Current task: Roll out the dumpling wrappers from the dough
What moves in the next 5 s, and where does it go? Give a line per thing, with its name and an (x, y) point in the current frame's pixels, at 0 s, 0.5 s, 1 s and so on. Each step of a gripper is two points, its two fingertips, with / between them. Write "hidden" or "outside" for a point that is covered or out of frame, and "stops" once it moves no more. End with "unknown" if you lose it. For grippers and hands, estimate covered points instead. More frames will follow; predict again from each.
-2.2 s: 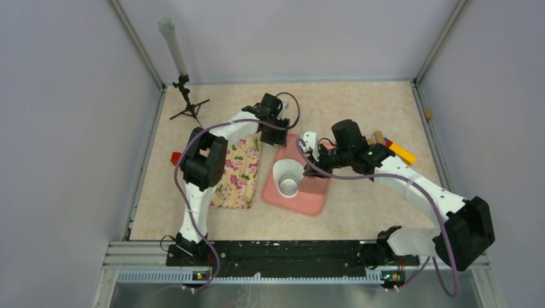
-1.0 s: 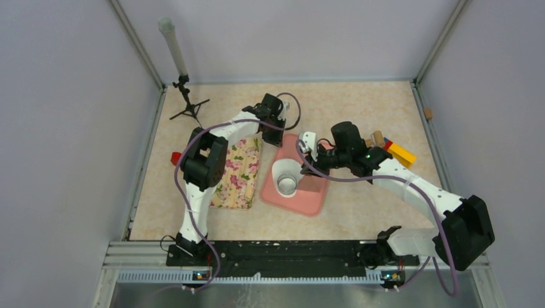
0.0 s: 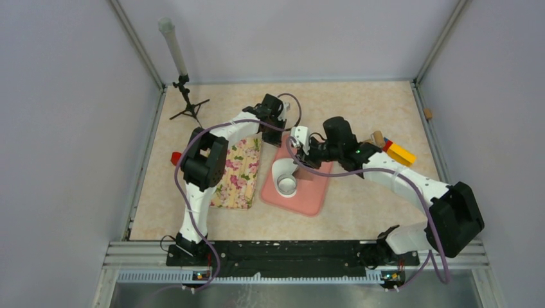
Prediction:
metal scraper with wooden handle: (306, 166) (300, 157) (303, 150) (315, 158) (320, 173) (317, 176) (314, 168) (311, 154) (299, 147) (316, 170) (312, 177)
robot's left gripper: (281, 146)/(281, 146) (282, 146)/(282, 146) (278, 146)/(287, 148) (266, 119)/(285, 127) (275, 151)/(289, 164) (260, 136)/(277, 148) (263, 152)/(278, 162) (258, 147)/(273, 154) (251, 145)/(266, 151) (251, 149)/(265, 157) (246, 150)/(260, 159)
robot's right gripper: (295, 160)/(295, 157) (293, 151)/(293, 148) (299, 145)/(300, 141) (310, 158)/(311, 154) (313, 168)/(314, 165) (305, 175)/(305, 172) (309, 169)/(310, 166) (304, 145)/(305, 142) (288, 140)/(289, 137) (303, 168)/(303, 165) (300, 176)/(301, 173)

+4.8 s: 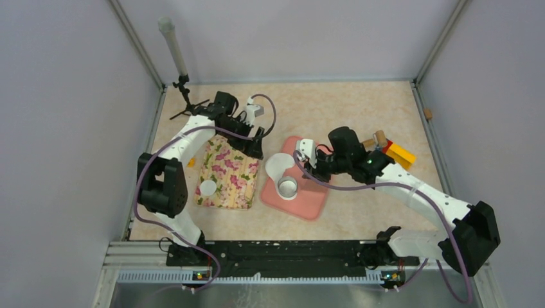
metal scraper with wooden handle: (313, 176) (310, 180) (304, 186) (290, 189) (272, 188) (266, 187) (267, 187) (271, 184) (272, 178) (274, 171) (277, 162)
robot's right gripper: (302, 175)/(303, 172) (297, 179)/(298, 175) (294, 186)/(294, 182) (282, 189)/(282, 185) (270, 185)/(270, 182) (258, 180)/(259, 176) (261, 183)/(261, 180) (260, 182)/(260, 178) (263, 175)/(263, 172) (263, 167)/(262, 163) (265, 154)/(266, 150)

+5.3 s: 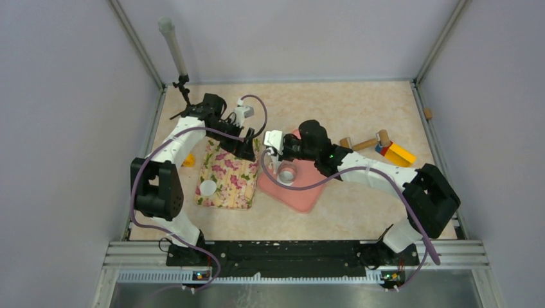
flattened white dough sheet: (278, 158) (280, 156) (282, 153) (285, 150) (292, 146) (299, 142) stops
metal ring cutter: (287, 174) (287, 174) (287, 174) (287, 174) (287, 173) (288, 172) (288, 172) (288, 172) (294, 167) (309, 155) (319, 147)
metal scraper with wooden handle: (279, 157) (281, 154) (283, 150) (285, 147) (295, 145) (304, 141) (331, 133) (352, 133) (359, 130) (370, 127) (377, 126)
robot's left gripper: (241, 152)/(255, 159) (242, 153)/(255, 160) (242, 153)/(255, 161) (242, 154)/(255, 162) (242, 154)/(255, 162) (243, 154)/(256, 162) (270, 147)/(285, 160) (279, 160)/(289, 169) (285, 164)/(285, 164) (308, 135)/(308, 135) (313, 142)/(313, 142)
robot's right gripper: (267, 148)/(268, 145) (267, 144)/(268, 141) (263, 143)/(264, 140) (273, 140)/(274, 137) (290, 137)/(292, 134) (299, 133)/(301, 130) (334, 123)/(337, 120) (351, 123)/(354, 121) (353, 123)/(357, 121) (370, 116)/(373, 115) (378, 113)/(382, 112)

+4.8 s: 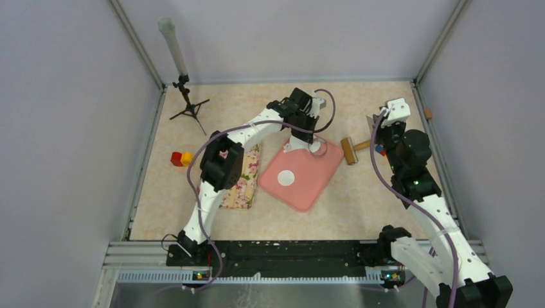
metal ring cutter: (318, 147) (324, 149) (330, 153) (330, 153) (330, 153) (330, 153) (330, 153) (330, 153) (330, 153) (329, 155) (327, 157)
metal scraper with wooden handle: (376, 126) (378, 126) (370, 127) (345, 136) (312, 154) (316, 146) (312, 152) (309, 156) (308, 158) (308, 160) (307, 164)
robot's left gripper: (312, 142)/(312, 142) (319, 142)/(319, 142) (317, 141)/(332, 147) (258, 111)/(276, 121) (245, 160)/(260, 171) (256, 147)/(270, 158) (261, 148)/(275, 159) stops
robot's right gripper: (377, 114)/(381, 113) (378, 113)/(382, 112) (379, 113)/(383, 112) (335, 125)/(337, 123) (317, 137)/(319, 136) (320, 126)/(322, 126) (317, 132)/(319, 132) (315, 138)/(317, 139) (314, 140)/(316, 140) (314, 140)/(315, 141) (313, 144)/(314, 145)

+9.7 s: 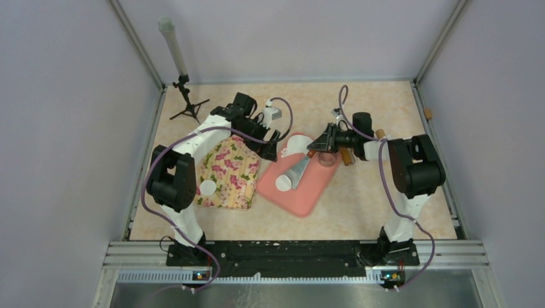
round dumpling wrapper: (284, 183) (283, 183) (281, 182) (268, 166) (241, 159) (230, 168) (233, 163) stops
metal scraper with wooden handle: (301, 166) (300, 167) (298, 168) (285, 152) (254, 143) (242, 150) (247, 141) (262, 130) (326, 122) (355, 176) (354, 184)
robot's left gripper: (264, 150)/(277, 160) (263, 150)/(277, 161) (263, 150)/(277, 161) (240, 137)/(255, 144) (190, 145)/(209, 149) (186, 149)/(206, 152) (187, 149)/(206, 152) (187, 150)/(207, 153) (200, 151)/(220, 158) stops
robot's right gripper: (307, 148)/(308, 148) (302, 150)/(303, 150) (301, 149)/(301, 150) (295, 136)/(296, 137) (247, 127)/(248, 127) (241, 137)/(243, 137) (245, 126)/(247, 125) (249, 115)/(251, 114) (342, 101)/(344, 100) (362, 155)/(364, 155) (360, 168)/(367, 167)

